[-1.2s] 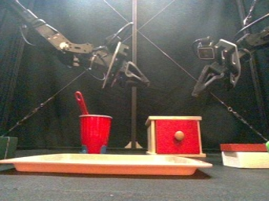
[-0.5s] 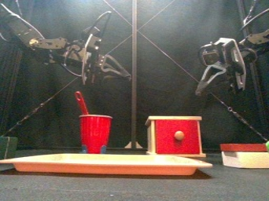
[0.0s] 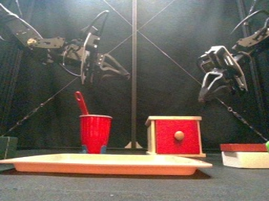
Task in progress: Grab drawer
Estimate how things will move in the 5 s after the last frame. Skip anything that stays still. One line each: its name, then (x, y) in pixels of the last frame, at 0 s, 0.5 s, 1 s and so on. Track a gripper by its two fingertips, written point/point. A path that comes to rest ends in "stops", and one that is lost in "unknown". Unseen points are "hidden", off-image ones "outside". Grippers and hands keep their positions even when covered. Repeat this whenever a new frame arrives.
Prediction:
robot's left gripper: (120, 74)/(122, 68) (120, 75)/(122, 69) (120, 75)/(122, 69) (134, 79)/(138, 73) (143, 97)/(148, 92) (151, 113)/(156, 110) (152, 118)/(157, 114) (151, 120)/(157, 117) (153, 114)/(157, 111) (155, 115)/(158, 114) (151, 117)/(154, 115)
robot's right gripper: (200, 92)/(203, 97) (196, 86)/(199, 90) (206, 92)/(210, 93) (213, 99)/(218, 102) (203, 101)/(216, 108) (190, 109)/(205, 116) (184, 115)/(199, 121) (175, 117)/(192, 123) (177, 123)/(195, 127) (173, 120)/(190, 124) (173, 121)/(191, 124)

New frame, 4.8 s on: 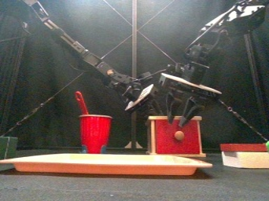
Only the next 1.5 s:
robot's right gripper: (170, 116)/(188, 120) (174, 124)/(193, 126) (171, 123)/(190, 125) (173, 129)/(191, 130)

